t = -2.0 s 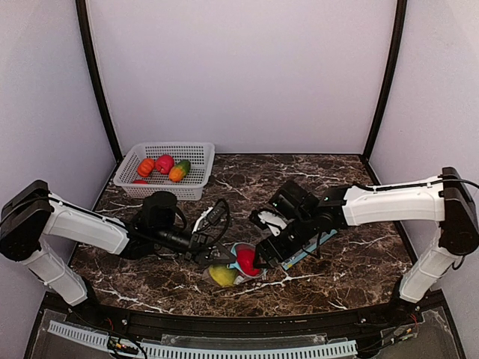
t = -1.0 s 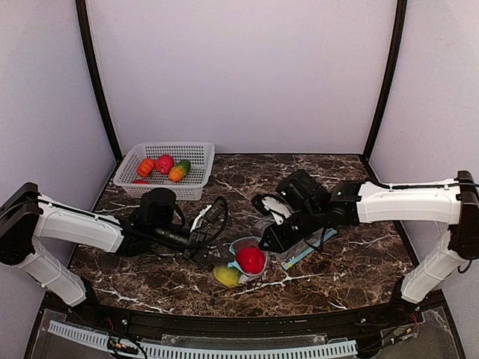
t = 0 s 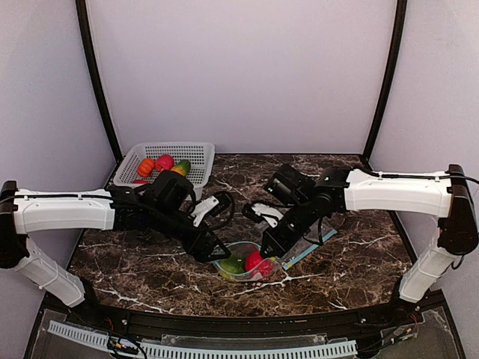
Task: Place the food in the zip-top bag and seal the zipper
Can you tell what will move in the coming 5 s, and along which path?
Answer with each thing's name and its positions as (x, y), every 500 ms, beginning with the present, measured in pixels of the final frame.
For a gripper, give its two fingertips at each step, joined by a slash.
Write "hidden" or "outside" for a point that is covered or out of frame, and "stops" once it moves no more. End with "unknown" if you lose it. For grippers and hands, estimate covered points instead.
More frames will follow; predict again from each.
red fruit: (259, 264) (257, 262) (256, 260) (255, 260) (255, 260) (255, 259) (255, 259) (256, 264) (256, 265) (254, 271) (254, 273)
left gripper: (228, 257)/(231, 254) (229, 253)/(232, 250) (230, 249)/(233, 246) (231, 250)/(233, 247) (230, 252)/(232, 249) (230, 252)/(232, 249) (233, 258)/(236, 254) (239, 244)/(245, 239) (254, 251)/(262, 247) (258, 252)/(263, 249) (260, 253)/(263, 250)
right gripper: (261, 257)/(262, 253) (267, 253)/(267, 249) (272, 249)/(272, 245) (274, 256)/(274, 252) (272, 259)/(272, 255) (271, 256)/(271, 253) (269, 256)/(270, 253) (267, 257)/(267, 254) stops

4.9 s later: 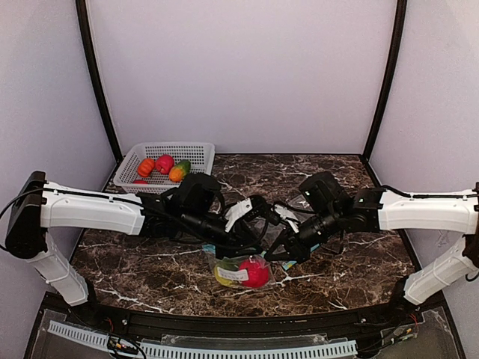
clear zip-top bag with blue zipper: (239, 266) (239, 267) (239, 268) (241, 267) (242, 266) (245, 264) (248, 261) (253, 258) (256, 256) (256, 255) (250, 262)
red fruit: (254, 273) (254, 273) (254, 272) (256, 267) (258, 264) (260, 262) (263, 258) (266, 255) (268, 253) (268, 253) (261, 262)
yellow-green fruit: (228, 273) (228, 275) (228, 277) (232, 277) (235, 276) (237, 274) (241, 273) (244, 271) (246, 268) (245, 268) (237, 272)
left gripper: (260, 253)/(263, 250) (261, 256)/(264, 253) (262, 255)/(265, 252) (262, 251)/(265, 248) (261, 248)/(263, 245) (256, 248)/(259, 245) (252, 248)/(255, 245) (249, 248)/(251, 245) (245, 249)/(247, 246) (241, 251)/(244, 248) (239, 256)/(241, 253)
right gripper: (264, 259)/(265, 255) (265, 259)/(266, 256) (266, 259)/(266, 255) (269, 252)/(270, 248) (272, 247)/(273, 243) (275, 243)/(276, 240) (278, 238)/(279, 235) (282, 235)/(283, 231) (286, 233)/(286, 229) (288, 234)/(288, 230) (285, 236)/(284, 232)

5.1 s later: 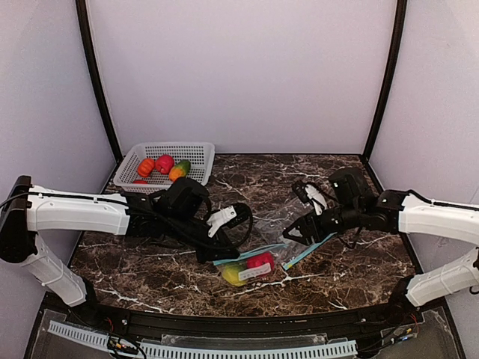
clear zip-top bag with blue zipper: (249, 264) (252, 271) (254, 273) (256, 272) (261, 269) (258, 266) (254, 264) stops
red fruit: (260, 264) (264, 272) (268, 274) (271, 275) (275, 273) (271, 271) (267, 269) (264, 267) (264, 268) stops
right gripper: (284, 236)/(283, 233) (271, 243)/(270, 236) (259, 256)/(261, 246) (253, 261)/(255, 251) (257, 254)/(257, 251) (254, 251)/(254, 247) (250, 248)/(251, 244) (247, 246)/(248, 242) (246, 247)/(247, 243) stops

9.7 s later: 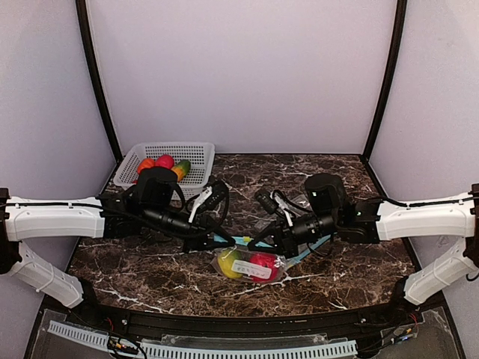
left gripper: (234, 245)/(236, 242) (244, 244)/(246, 240) (250, 249)/(252, 246) (248, 246)/(250, 243) (245, 244)/(247, 240) (243, 242)/(246, 239) (241, 242)/(243, 238) (238, 245)/(240, 241) stops
right gripper: (248, 248)/(249, 244) (251, 252)/(251, 248) (251, 253)/(252, 249) (252, 250)/(253, 247) (253, 248)/(254, 244) (254, 246)/(254, 242) (254, 245)/(254, 241) (247, 250)/(248, 241) (238, 257)/(243, 241) (233, 256)/(238, 244) (232, 252)/(233, 247)

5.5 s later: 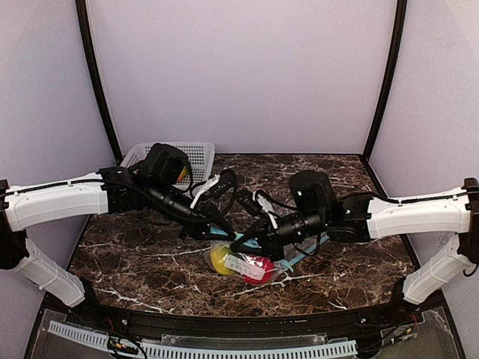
clear zip-top bag with blue zipper: (245, 259) (251, 260) (257, 262) (257, 259) (255, 255) (255, 255) (250, 254) (250, 256) (250, 258) stops
red fruit: (257, 269) (263, 270) (270, 273) (268, 270) (266, 266) (266, 266) (260, 263) (260, 263) (260, 265) stops
yellow-green fruit: (224, 260) (230, 261) (236, 264) (235, 259) (233, 254) (233, 254) (229, 256) (228, 257) stops
left gripper: (234, 239)/(236, 236) (227, 236)/(229, 232) (220, 233)/(221, 229) (226, 235)/(228, 231) (234, 237)/(236, 233) (237, 236)/(238, 232) (236, 239)/(238, 235) (235, 241)/(237, 237) stops
right gripper: (231, 249)/(231, 245) (236, 252)/(237, 248) (243, 255)/(244, 251) (243, 249)/(244, 246) (242, 244)/(242, 240) (242, 244)/(242, 240) (245, 243)/(249, 230) (243, 242)/(246, 231) (240, 240)/(241, 234) stops

